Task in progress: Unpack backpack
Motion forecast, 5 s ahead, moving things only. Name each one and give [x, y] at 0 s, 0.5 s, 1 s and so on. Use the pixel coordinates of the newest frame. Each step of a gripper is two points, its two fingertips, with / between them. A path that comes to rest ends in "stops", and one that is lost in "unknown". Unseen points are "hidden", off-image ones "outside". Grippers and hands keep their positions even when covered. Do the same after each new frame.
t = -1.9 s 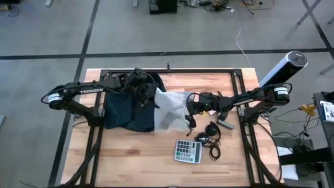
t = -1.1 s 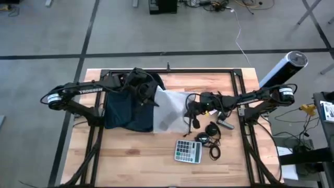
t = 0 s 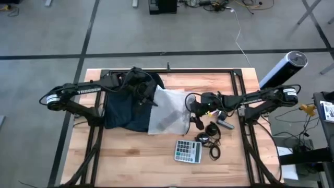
flat gray plastic packet: [169, 121] [168, 121] [169, 119] [178, 114] [195, 109] [209, 107] [205, 107] stops
left gripper: [158, 105]/[157, 106] [158, 105]/[157, 105] [158, 105]/[157, 105] [157, 105]/[156, 106] [156, 104]/[155, 105] [155, 104]/[154, 104] [153, 106]/[152, 107] [153, 102]/[151, 103] [152, 96]/[147, 98] [153, 104]/[152, 115] [155, 112]/[156, 124]
right gripper: [179, 115]/[176, 110] [174, 114]/[173, 111] [174, 113]/[173, 111] [181, 111]/[181, 109] [194, 107]/[194, 105] [205, 104]/[205, 102] [200, 105]/[201, 102] [196, 108]/[197, 101] [188, 119]/[190, 111] [174, 124]/[177, 114] [169, 124]/[171, 116]

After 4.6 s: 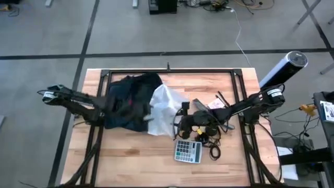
left gripper: [153, 107]/[153, 120] [155, 114]/[157, 125] [156, 121]/[160, 130] [158, 126]/[163, 134] [157, 127]/[164, 134] [159, 128]/[165, 136] [166, 129]/[170, 139] [171, 117]/[176, 127] [177, 115]/[181, 124] [180, 116]/[184, 124] [180, 115]/[184, 121]
right gripper: [171, 124]/[174, 114] [168, 124]/[170, 117] [166, 124]/[167, 119] [164, 124]/[165, 122] [167, 128]/[168, 123] [176, 130]/[177, 123] [187, 121]/[190, 114] [182, 121]/[184, 114] [180, 119]/[182, 115] [187, 123]/[190, 116] [195, 136]/[199, 129]

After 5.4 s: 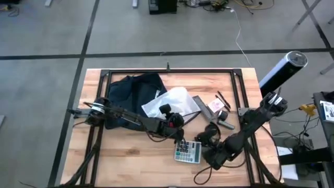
white mesh zipper pouch: [172, 109] [170, 108] [169, 107] [169, 107] [168, 106] [169, 107] [175, 111] [188, 127] [186, 134] [178, 135] [182, 131]
silver calculator: [188, 151] [184, 154] [181, 156] [178, 154] [175, 149] [180, 143] [188, 129] [195, 124] [187, 138] hidden hidden
left gripper: [181, 115]/[182, 117] [179, 115]/[181, 116] [178, 114]/[180, 116] [177, 114]/[179, 115] [177, 114]/[179, 115] [177, 113]/[179, 115] [181, 117]/[182, 119] [185, 127]/[186, 128] [189, 136]/[190, 138] [187, 142]/[188, 143] [185, 137]/[187, 139]
right gripper: [198, 151]/[204, 145] [194, 153]/[199, 148] [190, 155]/[194, 152] [187, 154]/[190, 151] [185, 150]/[188, 148] [190, 147]/[192, 145] [196, 136]/[198, 134] [203, 134]/[205, 132] [194, 140]/[196, 138] [187, 140]/[191, 133] [194, 141]/[198, 133]

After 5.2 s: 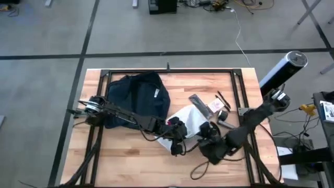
white mesh zipper pouch: [183, 130] [184, 127] [185, 127] [185, 127] [186, 122] [186, 120] [182, 124] [176, 125] [175, 124] stops
black tape roll: [223, 115] hidden hidden hidden [213, 119] [199, 133] [188, 137] hidden hidden hidden hidden
left gripper: [185, 136]/[186, 137] [182, 133]/[183, 135] [182, 133]/[183, 135] [182, 133]/[183, 135] [183, 128]/[184, 129] [185, 125]/[186, 126] [183, 127]/[184, 129] [182, 130]/[183, 131] [181, 130]/[182, 132] stops
right gripper: [196, 141]/[200, 133] [210, 125]/[214, 117] [217, 122]/[221, 111] [216, 122]/[220, 113] [211, 123]/[215, 116] [196, 138]/[201, 130] [183, 135]/[186, 128] [181, 128]/[185, 122] [188, 130]/[192, 123] [190, 129]/[192, 122] [195, 122]/[197, 115]

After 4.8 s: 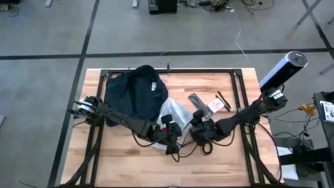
pink sticky note pad: [216, 105] hidden [216, 105] [216, 105] [216, 105] [216, 105] hidden hidden hidden hidden [182, 133]
right gripper: [189, 128]/[192, 121] [203, 113]/[205, 105] [209, 110]/[214, 102] [211, 111]/[218, 102] [212, 112]/[220, 102] [214, 112]/[220, 103] [211, 112]/[215, 106] [207, 112]/[211, 108] [198, 113]/[201, 110] [189, 127]/[191, 124] [181, 135]/[183, 132]

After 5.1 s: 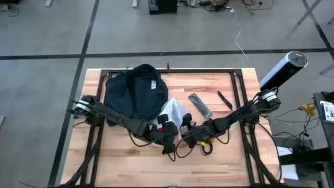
right gripper: [180, 134]/[182, 132] [174, 133]/[175, 130] [172, 130]/[172, 123] [186, 125]/[187, 117] [196, 111]/[197, 102] [193, 104]/[196, 98] [194, 101]/[197, 98] [198, 101]/[200, 98] [201, 101]/[202, 99] [202, 101]/[203, 98] [205, 102]/[207, 99]

